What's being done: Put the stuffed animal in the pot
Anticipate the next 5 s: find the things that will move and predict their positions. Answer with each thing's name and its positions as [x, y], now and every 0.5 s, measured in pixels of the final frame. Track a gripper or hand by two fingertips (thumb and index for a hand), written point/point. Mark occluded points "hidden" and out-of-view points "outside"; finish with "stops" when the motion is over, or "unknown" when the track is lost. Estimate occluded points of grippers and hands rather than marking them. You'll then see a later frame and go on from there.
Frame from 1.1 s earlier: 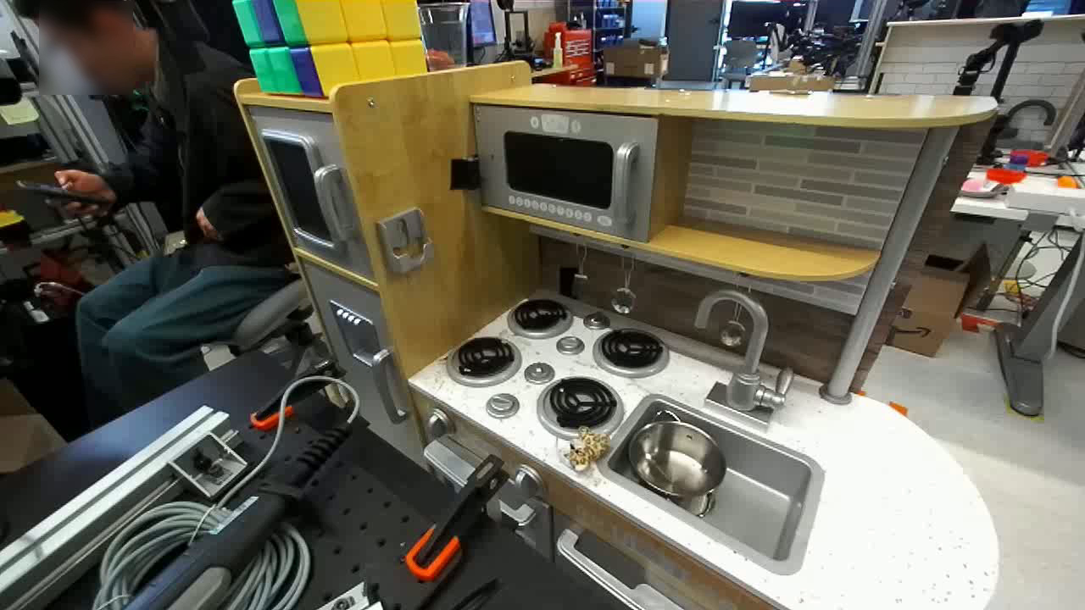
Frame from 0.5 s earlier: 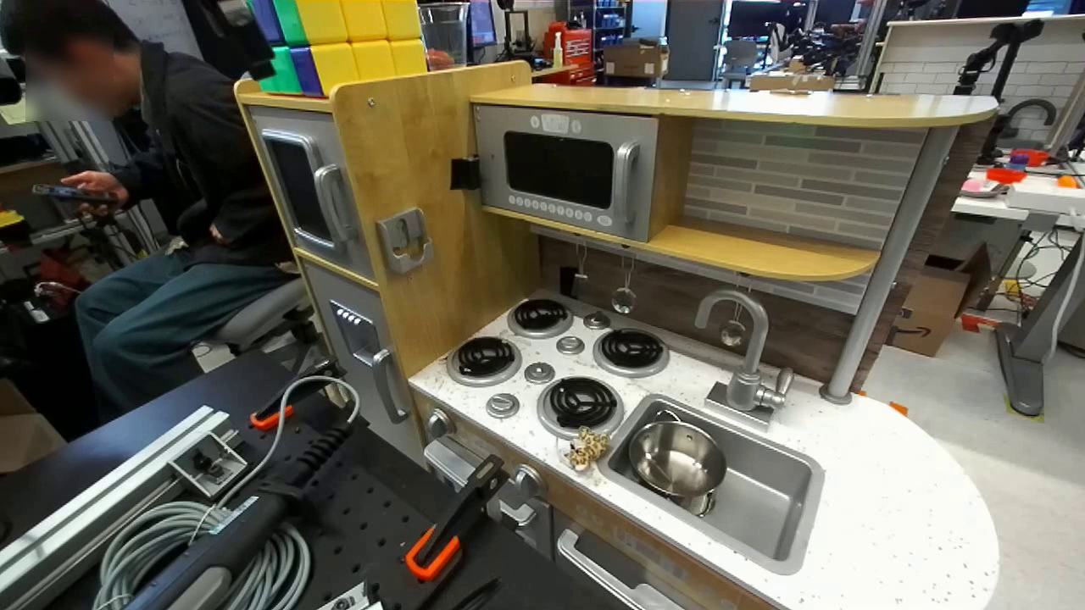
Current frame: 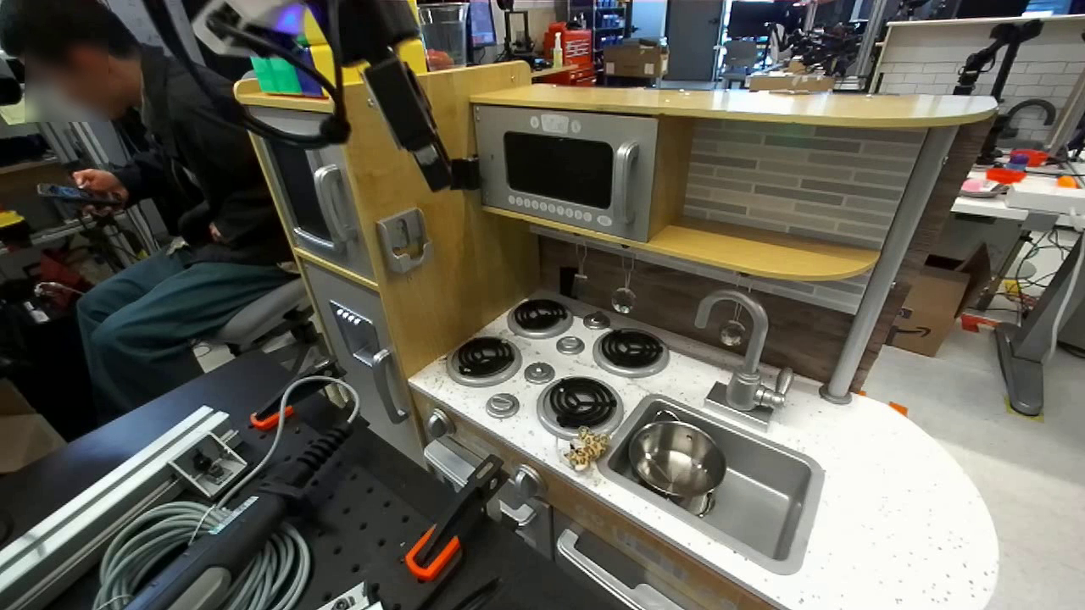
spotted stuffed animal: [587, 449] [587, 449] [587, 449] [587, 449] [587, 449] [587, 449] [587, 449] [587, 449] [590, 448] [600, 445] [614, 440]
human hand on the right: [210, 225]/[217, 239] [208, 227]/[215, 239] [168, 213]/[170, 227] [98, 145]/[91, 137] [97, 144]/[88, 137] [98, 145]/[91, 136] [102, 148]/[95, 139] stops
gripper: [447, 186]/[446, 170] [532, 299]/[535, 271] [565, 339]/[568, 313] [573, 363]/[575, 337] [570, 386]/[581, 354] [567, 450]/[577, 408] [593, 461]/[591, 419] [561, 452]/[581, 406] [563, 452]/[593, 408] [580, 442]/[598, 419] [591, 431]/[593, 428]

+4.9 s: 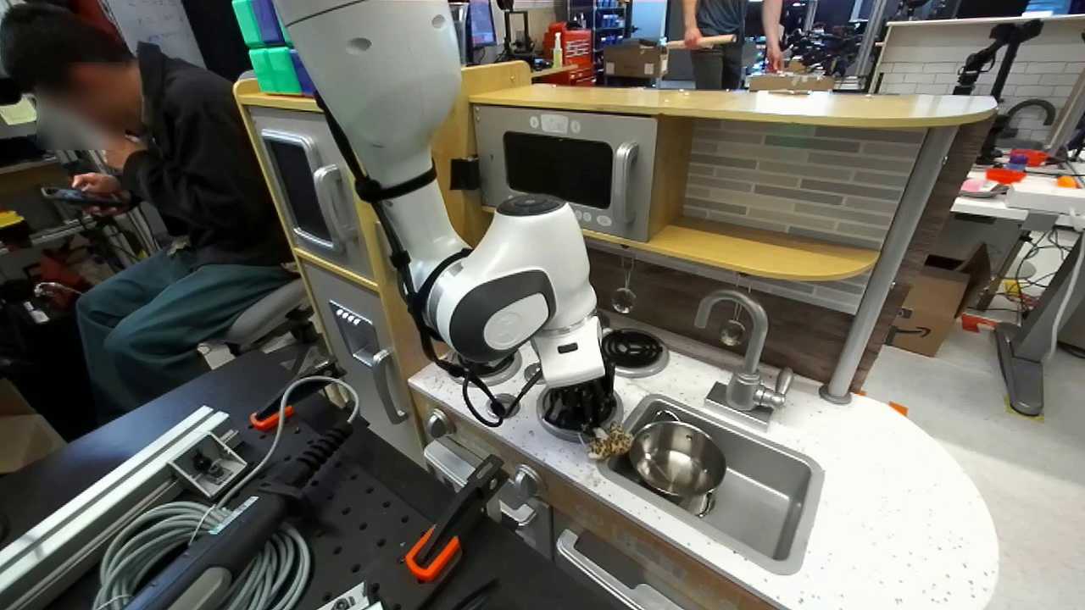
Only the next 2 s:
spotted stuffed animal: [609, 444] [628, 430] [670, 426] [688, 441] [666, 456]
gripper: [590, 433]/[594, 428] [603, 418]/[605, 415] [660, 405]/[663, 403] [691, 413]/[696, 410] [684, 421]/[722, 399]

